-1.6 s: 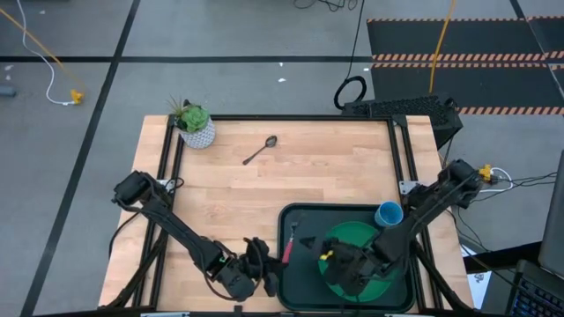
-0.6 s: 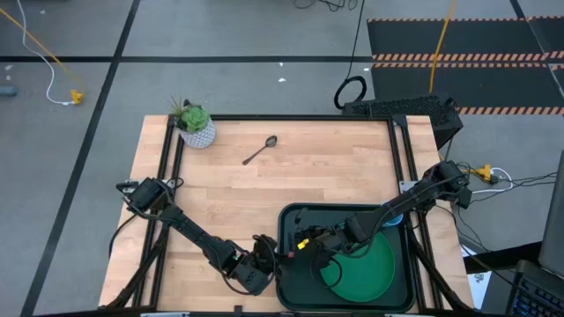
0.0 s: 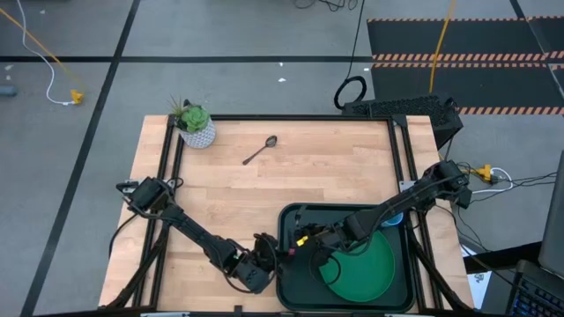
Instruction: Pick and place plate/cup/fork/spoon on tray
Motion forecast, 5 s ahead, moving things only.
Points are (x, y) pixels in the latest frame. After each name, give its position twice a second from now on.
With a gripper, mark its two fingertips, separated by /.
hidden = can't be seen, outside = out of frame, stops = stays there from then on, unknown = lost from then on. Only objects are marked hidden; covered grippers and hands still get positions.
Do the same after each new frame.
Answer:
fork with pink handle: (294, 233) (303, 253) (311, 272) (310, 269) stops
robot's left gripper: (294, 254)/(297, 257) (282, 247)/(291, 260) (272, 234)/(280, 247) (272, 233)/(280, 246) (272, 233)/(280, 246) (272, 233)/(280, 246) (272, 233)/(280, 246) (275, 229)/(283, 242) stops
robot's right gripper: (292, 233)/(290, 234) (302, 245)/(300, 245) (308, 272)/(306, 271) (308, 270)/(306, 270) (310, 268)/(307, 267) (312, 268)/(305, 267) (303, 272)/(296, 268) (297, 270)/(295, 267) (300, 263)/(299, 262) (304, 262)/(304, 261) (307, 267)/(306, 266)

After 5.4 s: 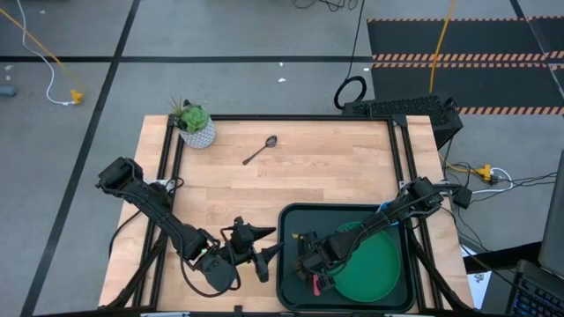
fork with pink handle: (315, 266) (316, 262) (317, 259) (317, 257) (316, 256) (317, 255) (315, 247) stops
robot's right gripper: (307, 265)/(306, 264) (306, 256)/(306, 255) (304, 251)/(304, 250) (305, 236)/(305, 235) (307, 235)/(307, 234) (309, 232)/(309, 230) (318, 222)/(317, 221) (310, 225)/(310, 224) (304, 259)/(304, 258) (302, 268)/(302, 267) (306, 270)/(305, 268)

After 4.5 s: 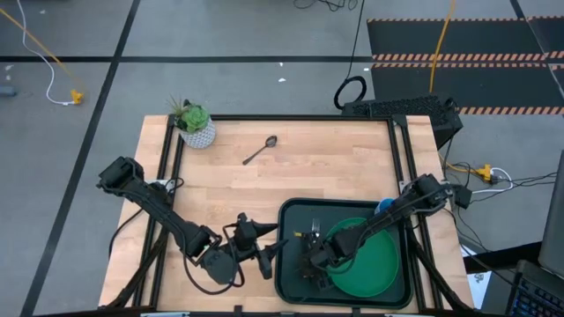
metal spoon: (261, 150) (261, 150) (261, 150) hidden hidden hidden (261, 150) (261, 150) (261, 150) (262, 151) (271, 170)
robot's left gripper: (281, 225)/(289, 239) (281, 225)/(289, 240) (281, 225)/(289, 240) (281, 220)/(290, 234) (290, 176)/(301, 187) (272, 143)/(283, 150) (262, 143)/(273, 152) (254, 140)/(264, 150) (255, 142)/(263, 152) (262, 151)/(263, 152) (273, 163)/(273, 163)
robot's right gripper: (302, 268)/(302, 267) (306, 270)/(305, 268) (309, 270)/(308, 268) (312, 256)/(312, 254) (351, 236)/(351, 235) (372, 216)/(371, 215) stops

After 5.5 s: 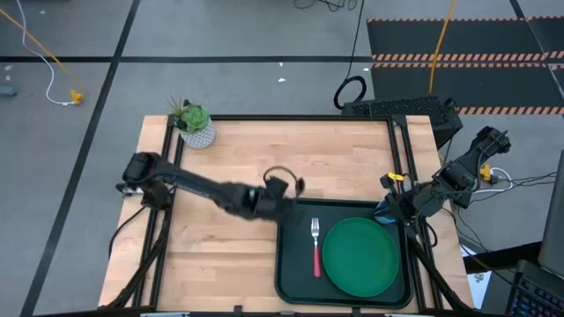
metal spoon: (293, 202) hidden hidden hidden hidden (304, 249) stops
robot's left gripper: (294, 198)/(294, 198) (324, 232)/(324, 232) (320, 242)/(321, 242) (305, 249)/(305, 249) (302, 246)/(303, 246) (303, 244)/(303, 244) (302, 243)/(303, 243) (301, 245)/(305, 245) (299, 245)/(307, 245) stops

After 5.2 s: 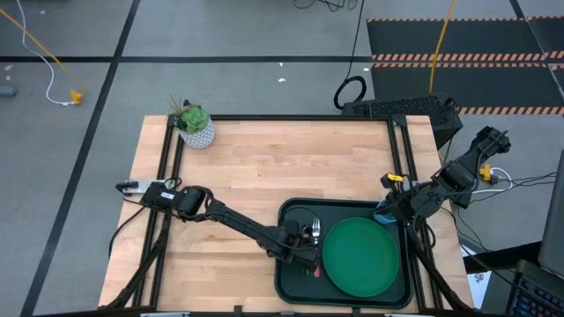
robot's left gripper: (295, 247)/(306, 247) (296, 241)/(308, 242) (302, 207)/(312, 216) (285, 188)/(294, 199) (271, 184)/(278, 196) (264, 165)/(270, 177) (266, 168)/(270, 180) (259, 158)/(265, 169) (247, 160)/(252, 171) (237, 170)/(238, 170) (238, 174)/(238, 174)
robot's right gripper: (375, 214)/(374, 212) (375, 214)/(374, 212) (370, 217)/(370, 216) (367, 219)/(367, 217) (362, 213)/(362, 212) (368, 208)/(368, 208) (373, 204)/(373, 204) (371, 201)/(371, 201) (366, 196)/(366, 196) (358, 192)/(358, 192) (355, 191)/(355, 191)

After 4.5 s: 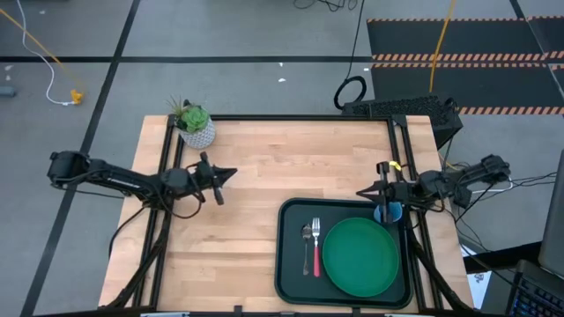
robot's left gripper: (237, 170)/(238, 170) (238, 174)/(238, 174) (238, 176)/(238, 176) (237, 176)/(237, 176) (237, 176)/(237, 176) (237, 176)/(237, 176) (238, 180)/(238, 180) (239, 183)/(239, 183) (238, 185)/(238, 186) (227, 183)/(227, 183) (220, 181)/(220, 181)
robot's right gripper: (358, 192)/(358, 192) (355, 191)/(355, 191) (352, 182)/(352, 182) stops

